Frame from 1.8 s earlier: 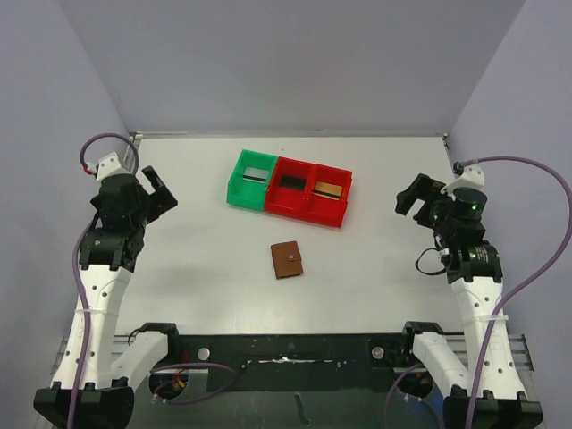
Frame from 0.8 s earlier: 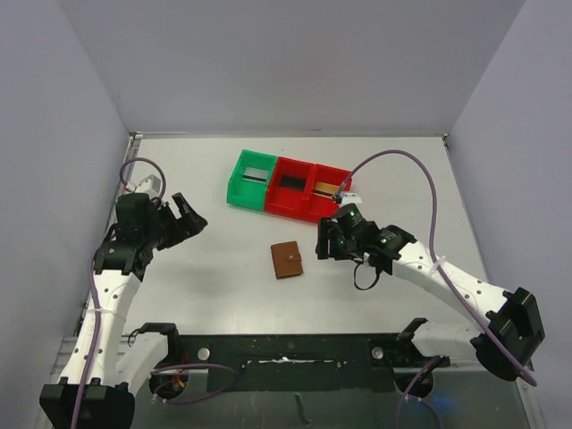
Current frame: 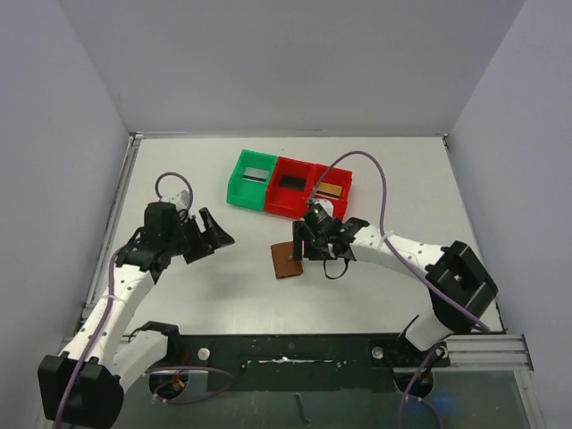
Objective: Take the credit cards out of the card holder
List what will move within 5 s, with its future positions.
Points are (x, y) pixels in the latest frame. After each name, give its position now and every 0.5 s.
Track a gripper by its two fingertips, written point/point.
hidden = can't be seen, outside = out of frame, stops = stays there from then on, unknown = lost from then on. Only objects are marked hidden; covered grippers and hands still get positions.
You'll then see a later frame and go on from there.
green and red three-compartment bin: (290, 189) (290, 189) (290, 189) (290, 189) (291, 189) (297, 195) (300, 203) (301, 208) stops
silver card: (256, 174) (256, 174) (256, 174) (256, 174) (257, 175) (262, 182) (262, 193) (261, 200) stops
black card: (292, 182) (292, 182) (292, 182) (292, 182) (294, 183) (300, 188) (301, 196) (300, 201) (299, 201) (299, 201) hidden
gold card: (328, 189) (328, 189) (328, 189) (328, 189) (330, 189) (336, 193) (338, 198) stops
robot's left gripper: (215, 249)/(233, 240) (213, 248)/(231, 239) (212, 248)/(230, 238) (211, 248)/(229, 239) (207, 248)/(226, 238) (207, 249)/(225, 239) (210, 247)/(227, 237) (213, 248)/(229, 238) (213, 249)/(230, 240) (197, 247)/(219, 233) (198, 251)/(218, 237)
robot's right gripper: (296, 256)/(315, 256) (331, 203)/(353, 209) (353, 197)/(372, 203) (340, 198)/(358, 202) (345, 202)/(355, 204) (352, 206)/(356, 207) (359, 214)/(362, 214) (357, 212)/(363, 212) (346, 198)/(372, 197) (302, 225)/(328, 226) (277, 245)/(297, 244)

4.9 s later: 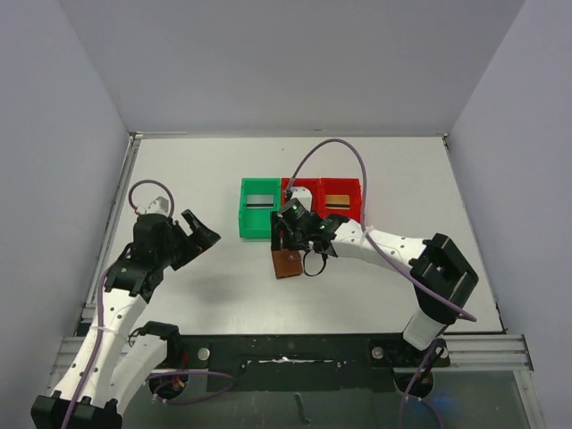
brown leather card holder: (287, 259) (287, 259) (285, 269) (283, 281) (282, 282) (282, 282) stops
robot's left gripper: (198, 250)/(218, 236) (202, 251)/(220, 238) (219, 258)/(233, 248) (245, 269)/(258, 262) (260, 284)/(271, 278) (268, 286)/(273, 282) (272, 284)/(272, 284) (268, 282)/(268, 282) stops
robot's right gripper: (275, 242)/(296, 241) (285, 247)/(301, 246) (289, 264)/(294, 263) (285, 282)/(289, 281) (286, 281)/(290, 280) (286, 280)/(290, 280) (287, 279)/(289, 279) (314, 273)/(317, 274) (300, 272)/(320, 273) (285, 271)/(300, 270) (305, 275)/(306, 275)

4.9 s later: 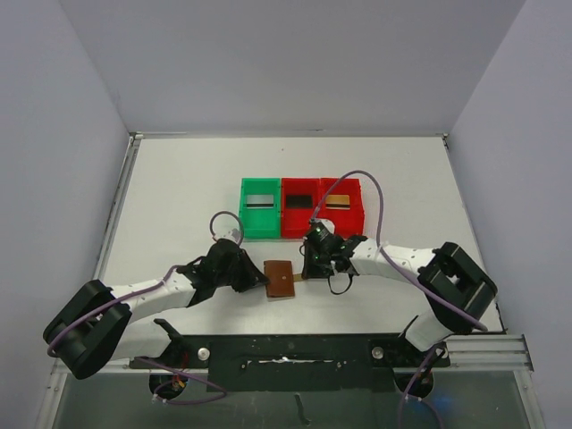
brown leather card holder: (279, 279) (289, 273) (290, 268) (270, 270) (271, 271) (280, 273) (286, 273) stops
robot's left gripper: (268, 281)/(268, 281) (257, 283)/(270, 276) (253, 271)/(268, 264) (237, 267)/(252, 258) (253, 272)/(267, 265) (258, 264)/(270, 258) (269, 267)/(281, 260) (290, 275)/(299, 271) (269, 263)/(281, 256) (300, 268)/(308, 265) (304, 278)/(310, 276)
robot's right gripper: (305, 276)/(306, 276) (311, 265)/(312, 265) (298, 263)/(299, 263) (280, 257)/(280, 257) (327, 276)/(328, 276) (326, 273)/(326, 274) (326, 274)/(327, 274) (326, 272)/(328, 273) (327, 270)/(330, 271) (325, 267)/(334, 271) (325, 249)/(328, 250)

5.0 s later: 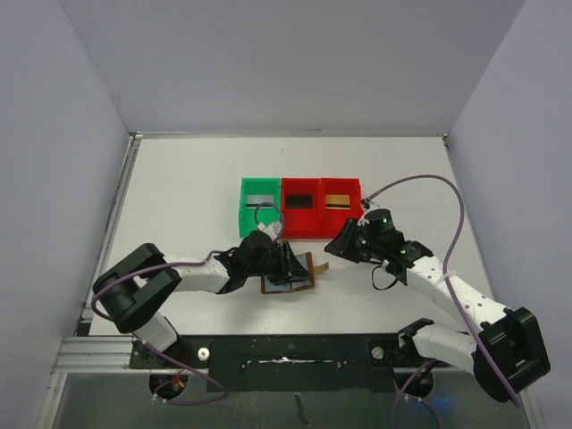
robot's left gripper: (304, 278)/(310, 276) (301, 282)/(306, 281) (283, 279)/(291, 277) (256, 275)/(264, 271) (246, 276)/(254, 271) (243, 277)/(251, 271) (238, 277)/(246, 271) (238, 278)/(246, 272) (243, 280)/(251, 275) (243, 280)/(249, 275) (250, 276)/(258, 272)
robot's right gripper: (326, 250)/(330, 252) (293, 250)/(295, 250) (293, 267)/(297, 267) (275, 266)/(299, 266) (271, 268)/(298, 265) (269, 269)/(297, 265) (266, 271)/(295, 265) (267, 266)/(295, 264) (263, 268)/(292, 264) (271, 266)/(291, 264) (276, 263)/(291, 264)

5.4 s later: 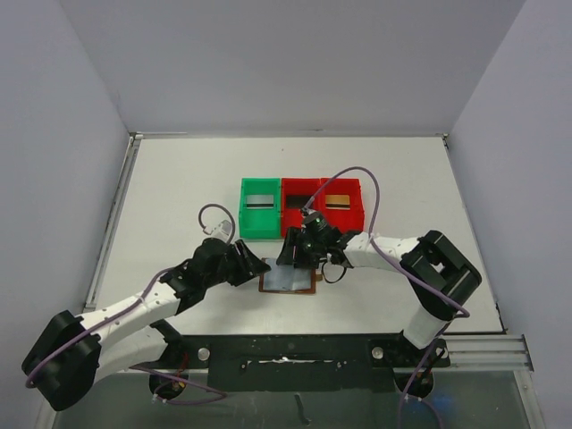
robot's left gripper: (263, 271)/(269, 267) (278, 275)/(285, 272) (285, 274)/(292, 271) (297, 269)/(302, 268) (296, 285)/(301, 283) (254, 263)/(263, 259) (230, 268)/(239, 262) (231, 269)/(239, 263) (234, 271)/(241, 265) (241, 267)/(248, 262) (236, 269)/(244, 263)
robot's right gripper: (278, 264)/(291, 266) (280, 263)/(292, 266) (280, 261)/(294, 265) (291, 252)/(306, 256) (289, 251)/(296, 253) (281, 267)/(299, 267) (274, 264)/(299, 263) (270, 268)/(292, 267) (273, 267)/(290, 267) (268, 263)/(290, 265) (269, 268)/(288, 267)

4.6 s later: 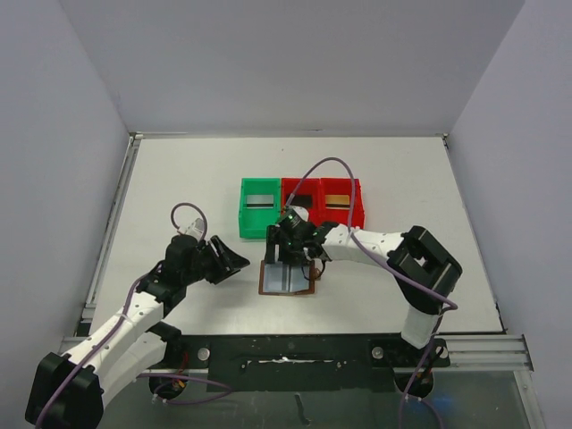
robot's left gripper: (241, 267)/(248, 262) (236, 269)/(244, 263) (238, 269)/(245, 263) (239, 270)/(247, 264) (232, 270)/(239, 264) (237, 268)/(244, 263) (260, 274)/(268, 271) (271, 277)/(275, 275) (278, 276)/(280, 275) (290, 274)/(294, 272) (289, 275)/(296, 273)
robot's right gripper: (266, 263)/(288, 264) (270, 268)/(288, 267) (275, 266)/(287, 266) (266, 267)/(288, 267) (269, 269)/(289, 267) (274, 266)/(289, 267) (274, 265)/(288, 267) (275, 263)/(289, 267) (274, 260)/(294, 265) (303, 249)/(322, 257) (310, 253)/(319, 258)

